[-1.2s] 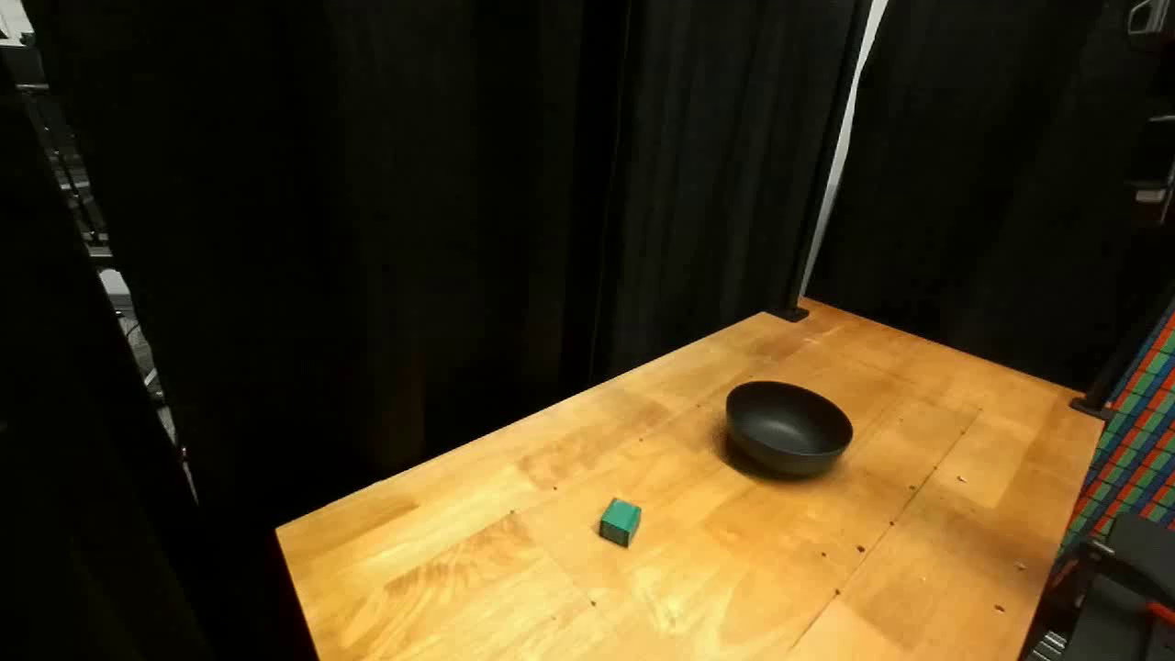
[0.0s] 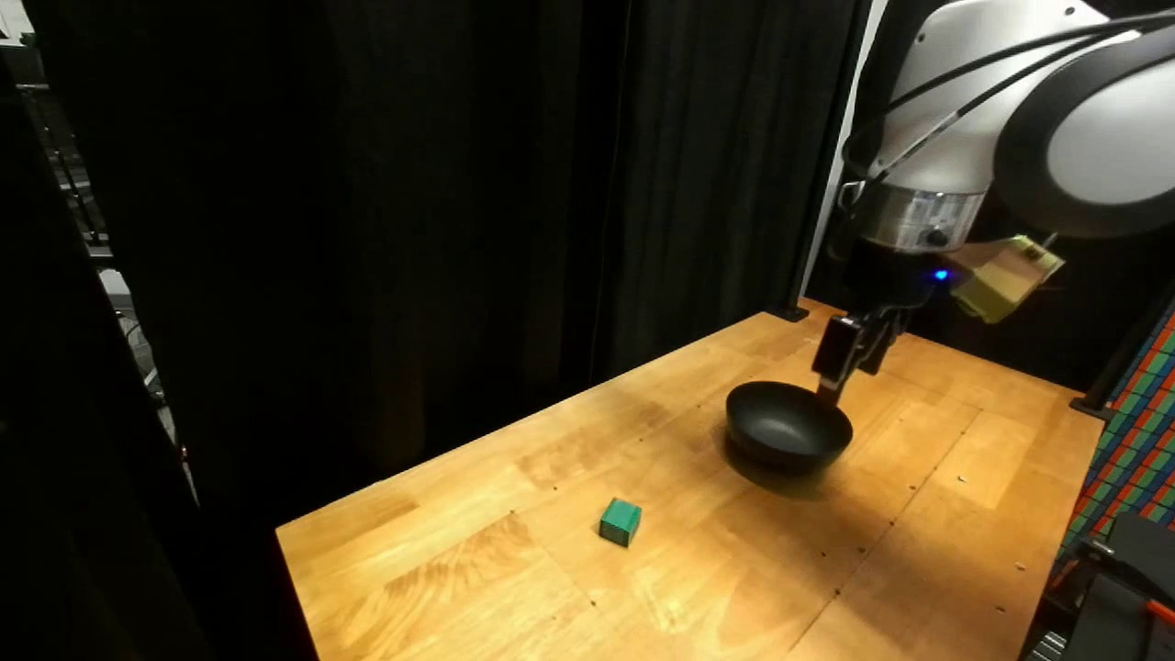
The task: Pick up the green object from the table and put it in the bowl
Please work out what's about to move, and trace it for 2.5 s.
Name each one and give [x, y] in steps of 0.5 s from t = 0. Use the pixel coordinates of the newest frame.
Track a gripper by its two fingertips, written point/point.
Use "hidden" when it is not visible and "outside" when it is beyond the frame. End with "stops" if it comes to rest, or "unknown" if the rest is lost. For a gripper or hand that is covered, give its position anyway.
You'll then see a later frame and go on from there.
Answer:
green block: [621, 521] [621, 521] [621, 521] hidden [621, 518] [695, 411]
gripper: [864, 372]/[827, 403] [749, 439]/[711, 479] [688, 499]/[652, 550] [645, 510]/[611, 563] [625, 503]/[607, 529] [699, 405]/[682, 426]

